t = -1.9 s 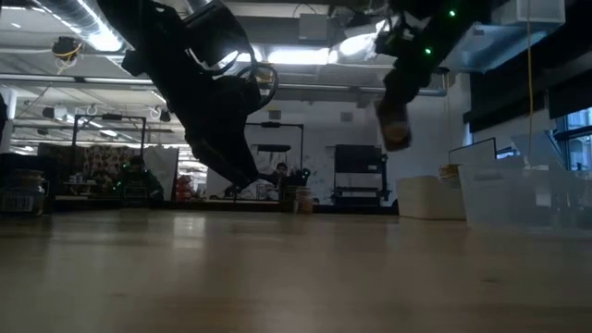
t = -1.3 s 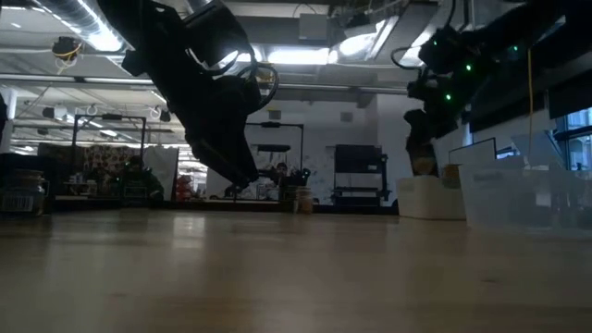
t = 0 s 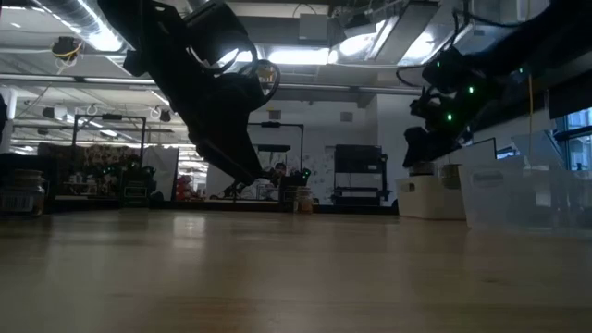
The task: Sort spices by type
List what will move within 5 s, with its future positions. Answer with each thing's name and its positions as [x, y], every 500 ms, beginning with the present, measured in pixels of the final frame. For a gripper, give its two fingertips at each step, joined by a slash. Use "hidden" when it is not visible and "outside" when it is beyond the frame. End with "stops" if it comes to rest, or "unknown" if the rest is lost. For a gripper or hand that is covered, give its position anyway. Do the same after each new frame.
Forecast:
dark rectangular tin: [25, 183] [25, 183] [25, 183] [25, 183] [25, 183] [25, 183] [25, 183] [26, 183] [64, 176] [180, 151] [243, 158]
robot's left gripper: [252, 184]/[261, 178] [286, 154]/[296, 146] [277, 109]/[283, 105] [148, 116]/[158, 122] [115, 114]/[127, 123] [65, 137]/[69, 151] [39, 156]/[43, 171] [32, 166]/[33, 174] [71, 166]/[71, 169] [181, 140]/[183, 138] [244, 143]/[244, 139]
robot's right gripper: [405, 165]/[426, 160] [379, 96]/[389, 105] [360, 103]/[364, 111] [339, 128]/[345, 132] [333, 142]/[339, 145] [331, 140]/[338, 144] [330, 138]/[337, 142] [329, 138]/[337, 142] [334, 135]/[342, 141] [374, 86]/[371, 99] [400, 99]/[389, 112]

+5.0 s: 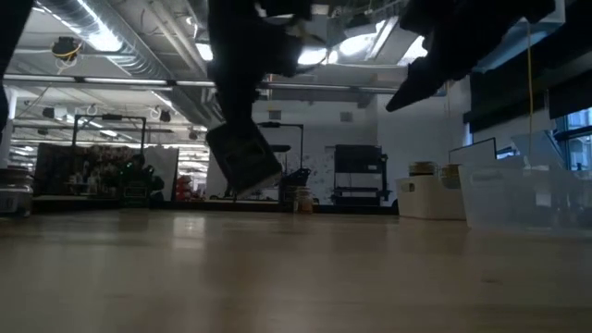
dark rectangular tin: [243, 158] [253, 184] [263, 188] [269, 190] [269, 190] [269, 190] [277, 174] [298, 134] [388, 114] [481, 114] [505, 166]
robot's left gripper: [244, 143]/[244, 139] [261, 167]/[259, 165] [281, 150]/[278, 143] [233, 105]/[232, 98] [224, 145]/[221, 132] [188, 150]/[175, 133] [178, 148]/[160, 128] stops
robot's right gripper: [400, 99]/[389, 112] [413, 123]/[405, 126] [411, 122]/[403, 125] [374, 83]/[366, 106] [313, 100]/[304, 126] [256, 144]/[264, 159] [260, 165]/[265, 170] [279, 122]/[282, 126] [395, 69]/[397, 72] [477, 102]/[484, 102] [482, 156]/[494, 157]

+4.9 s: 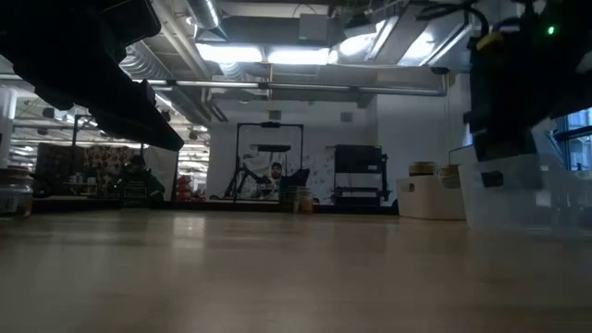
dark rectangular tin: [509, 161] [490, 189] stops
dark rectangular tin: [291, 194] [291, 194] [291, 194] [291, 194] [291, 194] [291, 194] [291, 194] [291, 194] [291, 194] [294, 178] [299, 151]
robot's left gripper: [180, 146]/[162, 126] [181, 146]/[162, 126] [180, 146]/[163, 125] [207, 140]/[201, 120] [253, 120]/[262, 114] [262, 129]/[273, 124] [279, 143]/[289, 137] [287, 170]/[294, 170] [287, 190]/[293, 192] [288, 190]/[291, 190] [287, 148]/[289, 148]
robot's right gripper: [488, 146]/[499, 146] [471, 171]/[484, 172] [474, 151]/[494, 151] [398, 53]/[403, 64] [348, 119]/[350, 117] [350, 140]/[349, 133] [350, 146]/[349, 141] stops

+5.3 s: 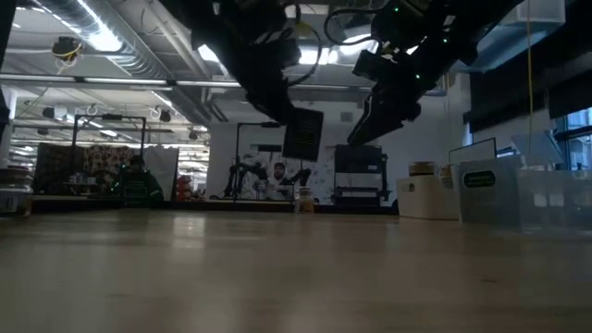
dark rectangular tin: [302, 134] [312, 160] [327, 191] [328, 192] [326, 192] [357, 152] [388, 112] [469, 103] [510, 125] [516, 161] [510, 182]
robot's left gripper: [299, 128]/[301, 127] [307, 155]/[309, 153] [322, 184]/[324, 182] [306, 165]/[309, 158] [285, 175]/[287, 167] [285, 175]/[288, 167] [286, 174]/[288, 166] [286, 174]/[289, 166] [287, 173]/[290, 166] [288, 172]/[291, 166] [292, 170]/[295, 163]
robot's right gripper: [351, 146]/[349, 143] [359, 137]/[351, 142] [359, 124]/[347, 133] [339, 138]/[330, 147] [328, 168]/[321, 172] [333, 169]/[329, 171] [391, 91]/[385, 97] [470, 82]/[467, 88] [507, 102]/[509, 106] [507, 143]/[511, 145] [501, 170]/[507, 173]

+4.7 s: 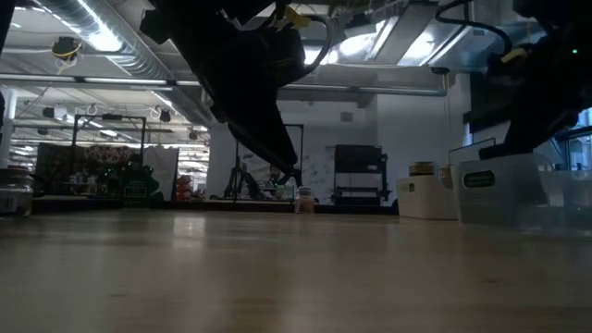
dark rectangular tin: [489, 191] [481, 191] stops
dark rectangular tin: [514, 177] [506, 185] [502, 190] stops
robot's left gripper: [291, 171]/[294, 164] [292, 170]/[295, 163] [292, 170]/[295, 164] [292, 170]/[294, 164] [292, 170]/[295, 163] [294, 169]/[296, 162] [296, 167]/[299, 160] [299, 165]/[302, 157] [264, 133]/[268, 134] [206, 149]/[215, 155] [152, 149]/[163, 156]
robot's right gripper: [504, 157]/[509, 160] [496, 174]/[503, 177] [491, 172]/[500, 177] [490, 145]/[499, 153] [522, 162]/[530, 161] [518, 172]/[523, 172] [510, 141]/[514, 145] [433, 81]/[429, 93] [388, 99]/[386, 98] [372, 121]/[371, 120] [366, 145]/[363, 143]

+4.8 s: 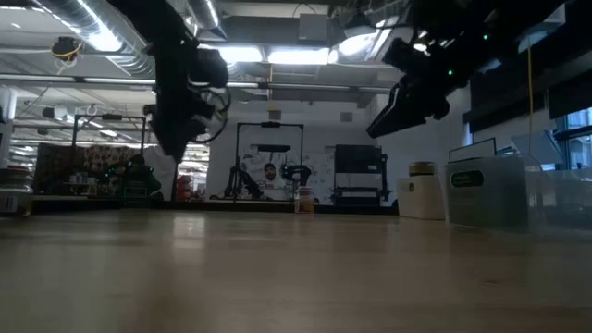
dark rectangular tin: [136, 189] [136, 189] [136, 189] [136, 189] [140, 189] [164, 183] [193, 176] [214, 177] [241, 188] [262, 190] [262, 190]
robot's left gripper: [168, 155]/[178, 163] [137, 146]/[148, 153] [139, 161]/[146, 171] [131, 173]/[136, 183] [138, 188]/[143, 194] [160, 187]/[162, 189] [196, 176]/[196, 179] [215, 181]/[216, 182] [255, 186]/[257, 185] [275, 180]/[279, 177] [228, 119]/[222, 116]
robot's right gripper: [369, 137]/[368, 134] [362, 158]/[359, 158] [361, 166]/[358, 166] [359, 165]/[357, 165] [360, 166]/[357, 166] [361, 167]/[359, 167] [360, 161]/[358, 166] [353, 143]/[347, 150] [354, 137]/[347, 144] [355, 137]/[347, 144] [343, 118]/[337, 128]

